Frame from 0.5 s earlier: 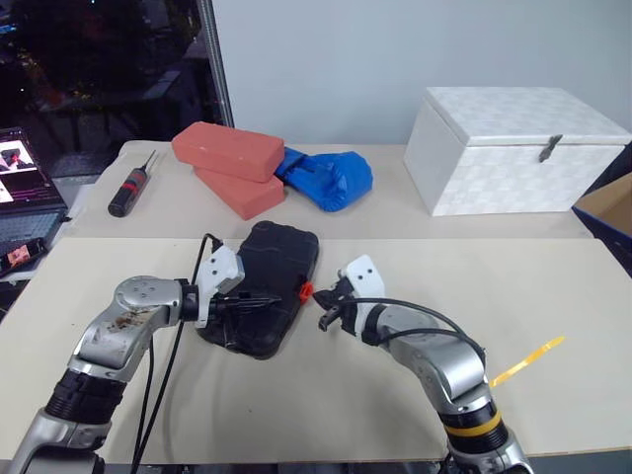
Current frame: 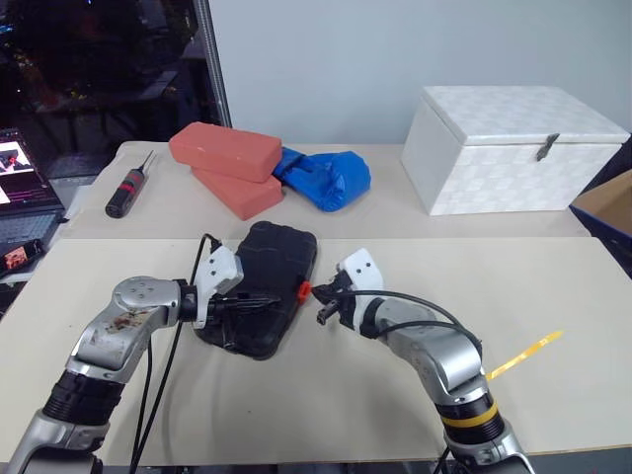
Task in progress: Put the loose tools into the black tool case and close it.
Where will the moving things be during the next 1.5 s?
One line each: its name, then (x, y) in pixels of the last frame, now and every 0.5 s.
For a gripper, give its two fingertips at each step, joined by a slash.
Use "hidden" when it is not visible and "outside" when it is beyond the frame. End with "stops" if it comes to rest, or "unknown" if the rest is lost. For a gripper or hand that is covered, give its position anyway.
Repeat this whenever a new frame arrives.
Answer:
right gripper: (311, 291)/(312, 288) (297, 291)/(298, 288) (284, 290)/(285, 287) (285, 285)/(286, 282)

